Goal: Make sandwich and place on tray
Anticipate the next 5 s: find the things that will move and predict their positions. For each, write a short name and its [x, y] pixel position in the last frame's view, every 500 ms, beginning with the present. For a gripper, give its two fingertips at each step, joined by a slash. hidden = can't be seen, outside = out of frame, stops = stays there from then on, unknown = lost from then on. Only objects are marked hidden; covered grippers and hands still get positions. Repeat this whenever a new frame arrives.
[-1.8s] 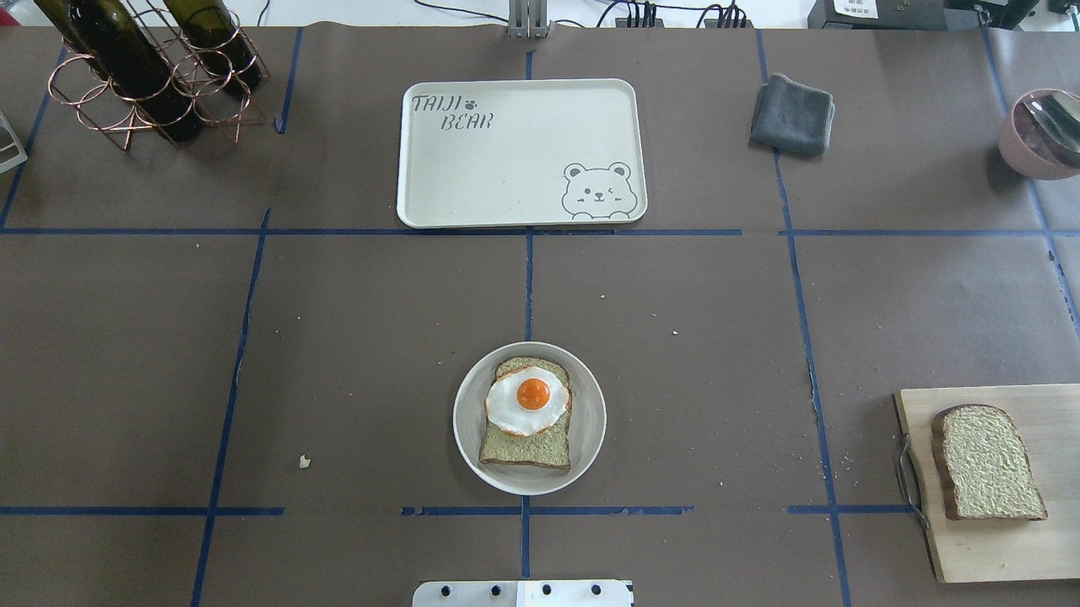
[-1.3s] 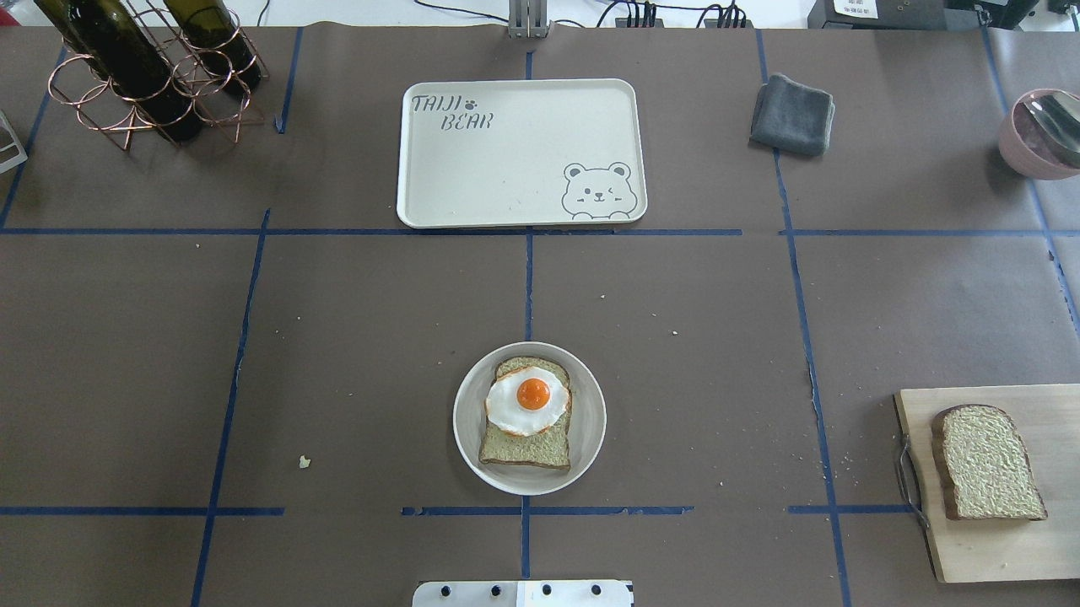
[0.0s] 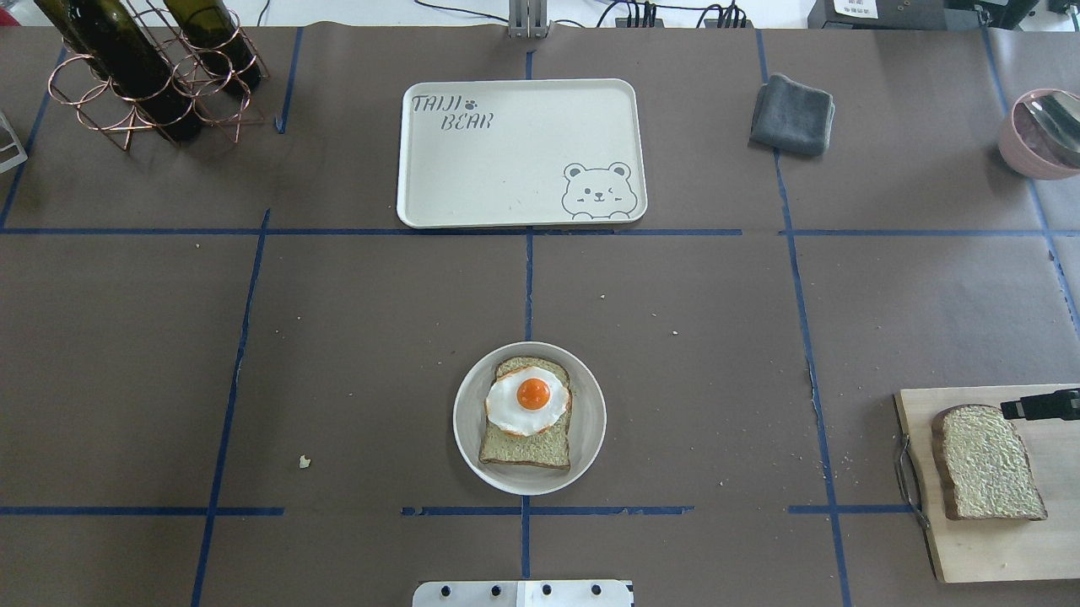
plain bread slice: [987, 464] [987, 464] [987, 464] [987, 464] [982, 465] [971, 470] [951, 460] [914, 427] [803, 362] [656, 332] [549, 374]
robot's right gripper: [1006, 410]/[1047, 407] [983, 424]/[1019, 420] [986, 430]/[1018, 427] [990, 431]/[1015, 429] [1000, 431]/[1002, 430] [995, 435]/[997, 435] [982, 425]/[983, 425] [945, 389]/[945, 389] [838, 312]/[839, 312] [689, 290]/[691, 291] [573, 337]/[574, 337]

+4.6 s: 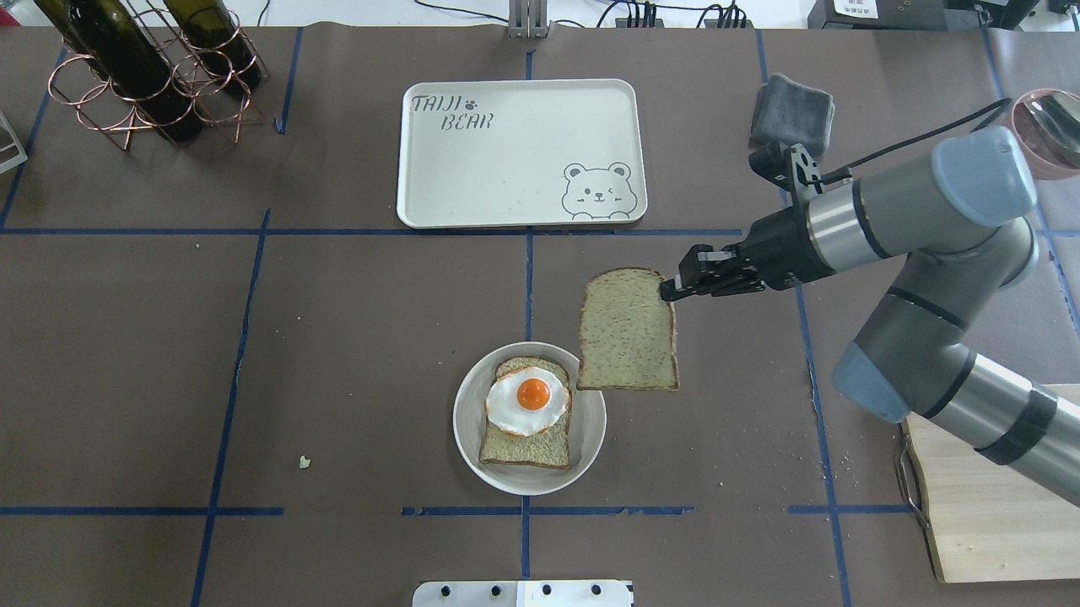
plain bread slice: [628, 330] [532, 384] [514, 416] [526, 415] stops
robot's left gripper: outside outside outside outside outside outside outside outside outside [103, 170]/[150, 202] [297, 266]/[357, 276]
robot's right gripper: [662, 295]/[663, 295] [560, 348]/[562, 348] [548, 383]/[550, 383] [562, 382]/[564, 382] [584, 356]/[601, 358] [627, 298]/[682, 307] [740, 243]/[798, 239] [934, 234]/[990, 214] outside outside outside

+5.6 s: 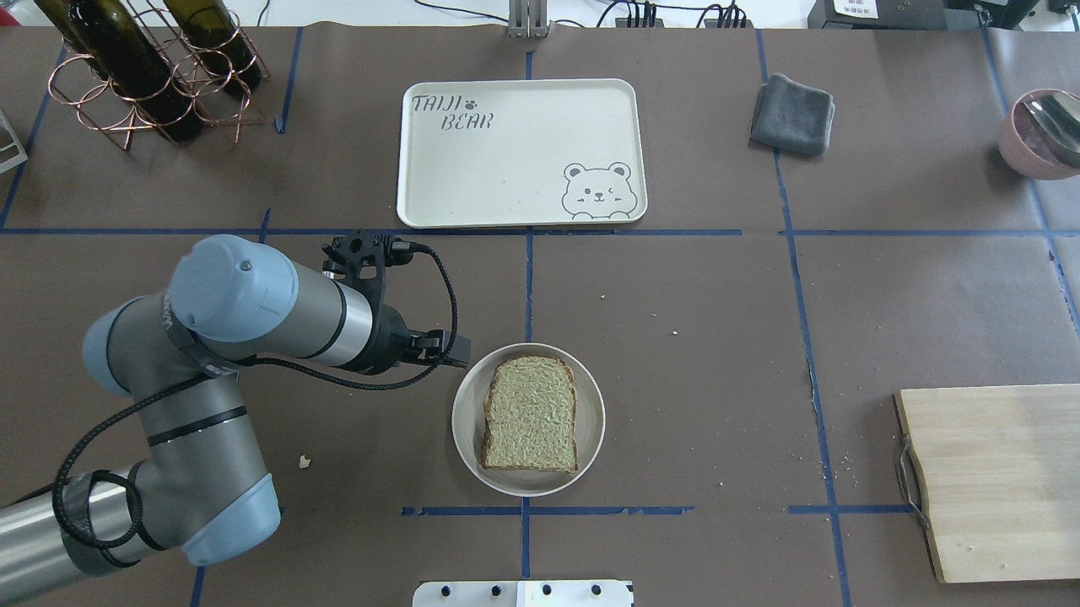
plain bread slice: [530, 415] [530, 415] [530, 415] [530, 415] [532, 414] [537, 413] [537, 360] [532, 251] [530, 207] [529, 164] [529, 132]
round white plate: [528, 418] [528, 418] [528, 418] [528, 418] [529, 418] [532, 418] [529, 365] [521, 259] [519, 214] [516, 170] [516, 137]
bread slice with fried egg: hidden hidden hidden hidden hidden hidden [530, 362] [521, 256] [520, 212] [519, 167] [519, 135]
robot's left gripper: [404, 357]/[464, 359] [429, 389]/[477, 390] [444, 396]/[469, 397] [456, 406]/[471, 406] [460, 412]/[471, 412] [467, 412]/[470, 412] [461, 366]/[464, 365] [453, 260]/[456, 260] [464, 159]/[466, 159] [462, 139]/[465, 138] [457, 138]/[463, 137]

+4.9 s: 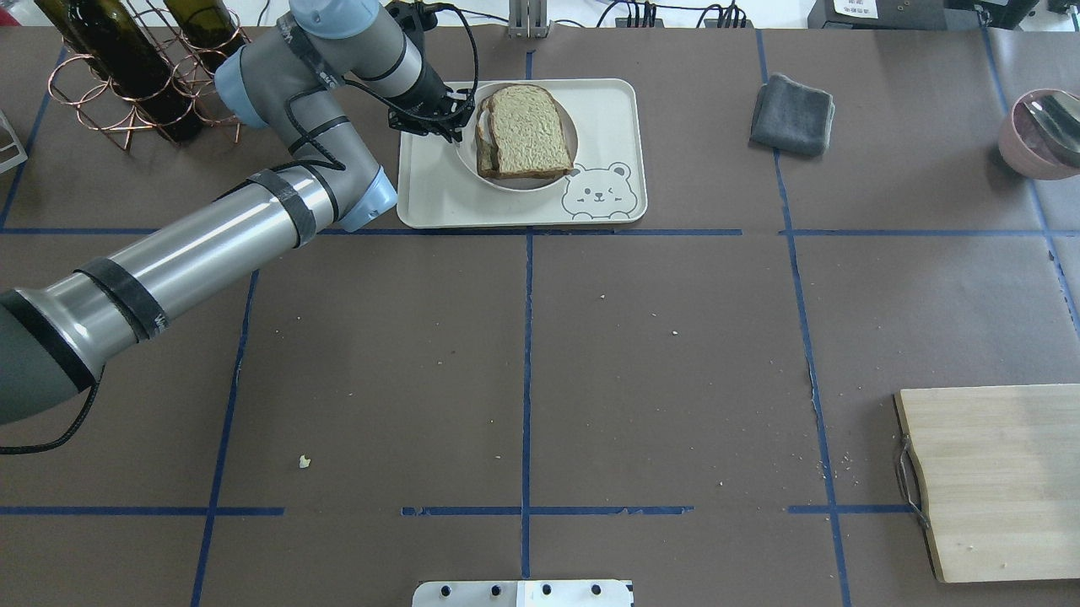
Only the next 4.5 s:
robot's left gripper: [458, 139]/[461, 138] [443, 135]/[477, 129] [395, 103]/[453, 102] [261, 93]/[325, 108] [90, 106]/[157, 133] outside outside outside stops

